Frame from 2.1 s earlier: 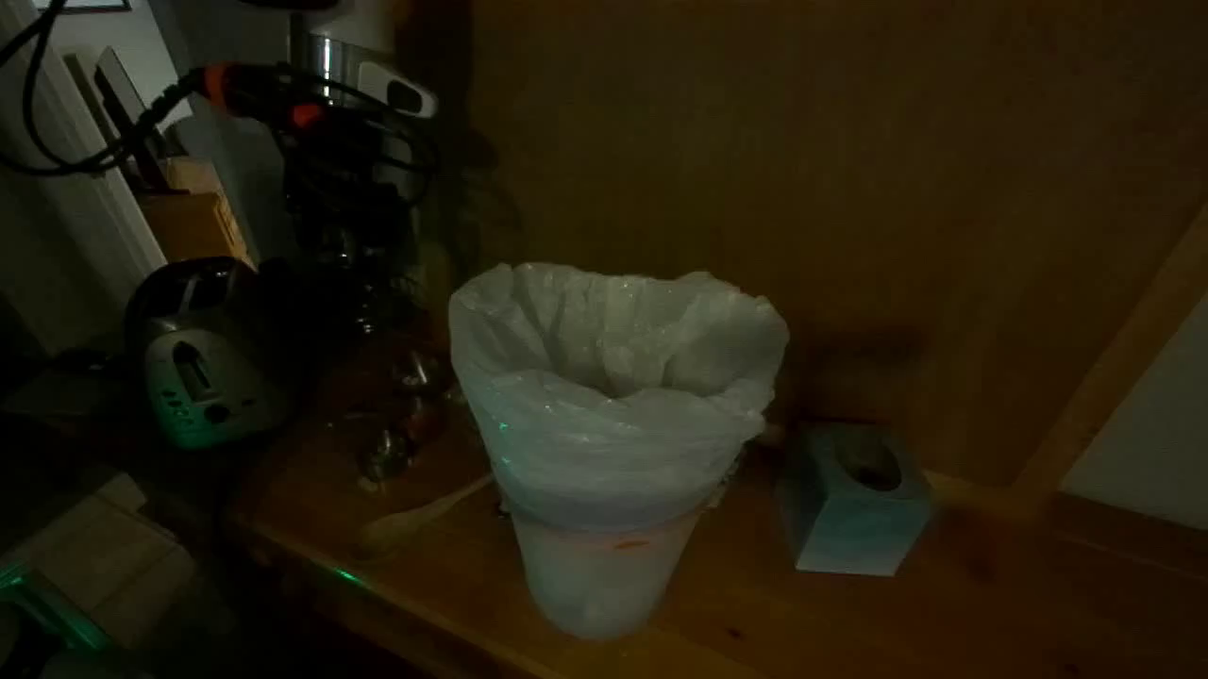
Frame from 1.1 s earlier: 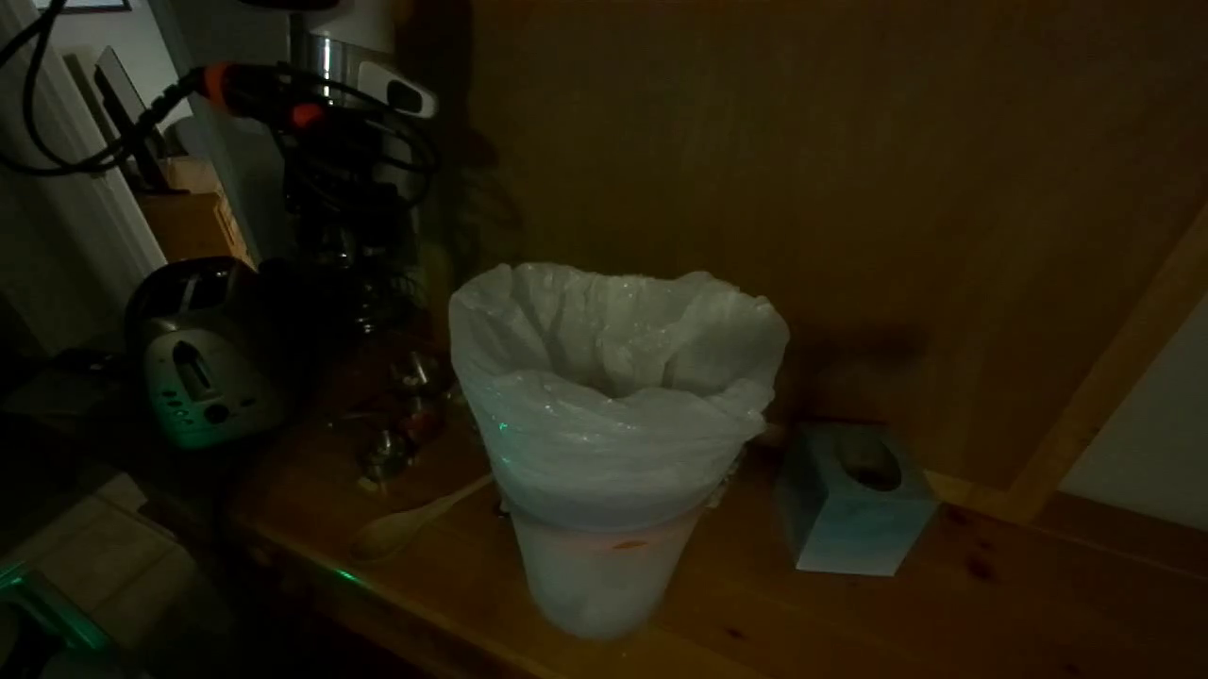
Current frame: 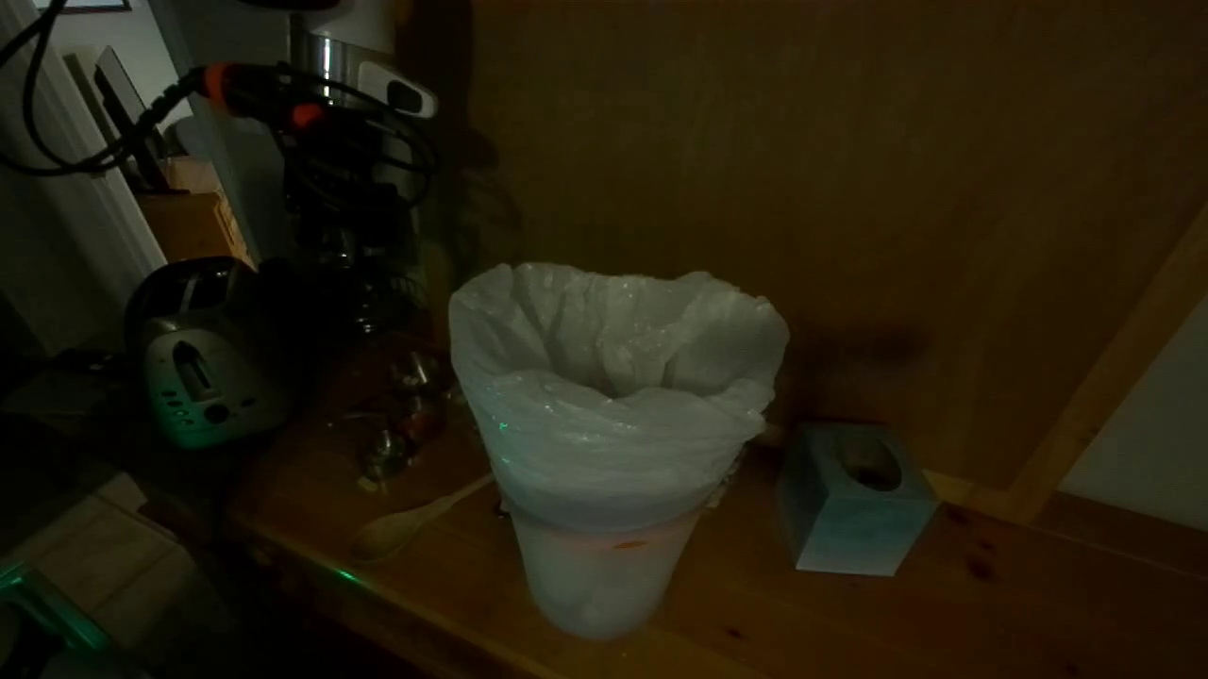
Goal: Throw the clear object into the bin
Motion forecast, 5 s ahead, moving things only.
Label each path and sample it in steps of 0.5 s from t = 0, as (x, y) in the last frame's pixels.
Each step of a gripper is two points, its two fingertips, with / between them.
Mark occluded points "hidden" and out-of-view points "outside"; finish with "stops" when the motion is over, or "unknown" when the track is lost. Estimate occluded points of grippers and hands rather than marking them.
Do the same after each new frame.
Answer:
gripper: (364, 274)/(317, 248) (364, 274)/(317, 248) (364, 274)/(317, 248) (364, 274)/(317, 248) (394, 251)/(332, 238) (389, 235)/(318, 234) (393, 244)/(323, 245) (421, 279)/(352, 288) (443, 328)/(379, 343) (448, 344)/(385, 359) (466, 367)/(405, 380)

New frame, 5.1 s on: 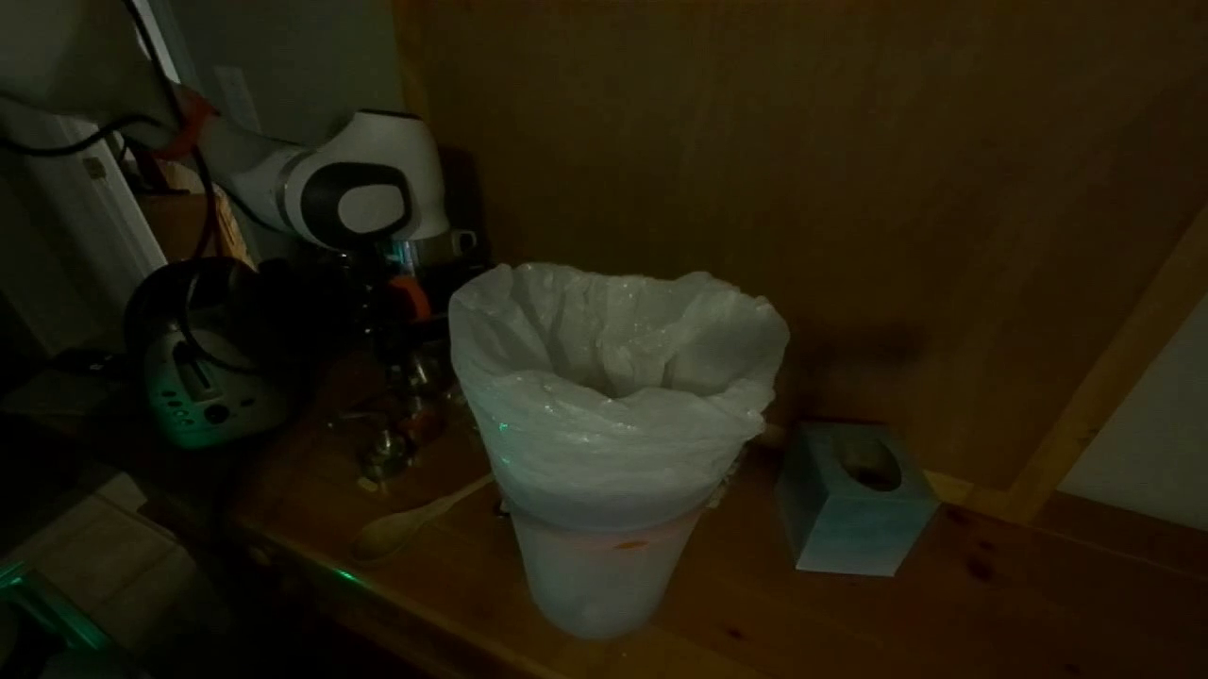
clear plastic wrapper: (487, 407) (487, 407) (489, 412) (493, 419) (495, 421) hidden hidden hidden (498, 191) (539, 192) (607, 195)
gripper: (469, 368)/(410, 381) (492, 380)/(445, 391) (499, 390)/(460, 398) (489, 395)/(480, 397) (488, 398)/(487, 399) (487, 346)/(486, 346) (481, 300)/(480, 300) (498, 271)/(497, 271) (512, 185)/(510, 186) (547, 131)/(545, 131) (632, 137)/(630, 138)

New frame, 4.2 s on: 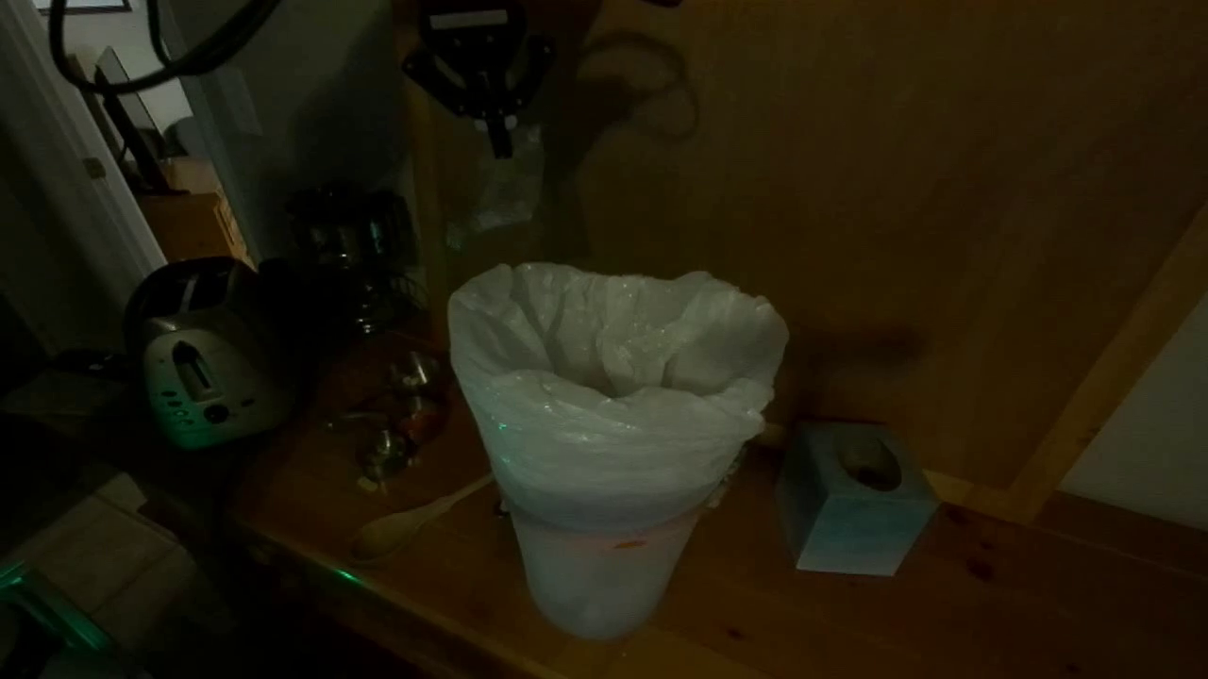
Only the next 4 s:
clear plastic wrapper: (498, 191) (566, 193) (634, 196) (686, 216) (669, 305) (653, 354) hidden hidden hidden
gripper: (507, 156)/(506, 156) (587, 130)/(586, 130) (656, 141)/(654, 141) (702, 161)/(700, 161) (701, 203)/(695, 204) (721, 222)/(660, 225) (700, 153)/(588, 169) (559, 130)/(461, 145) (477, 143)/(395, 161)

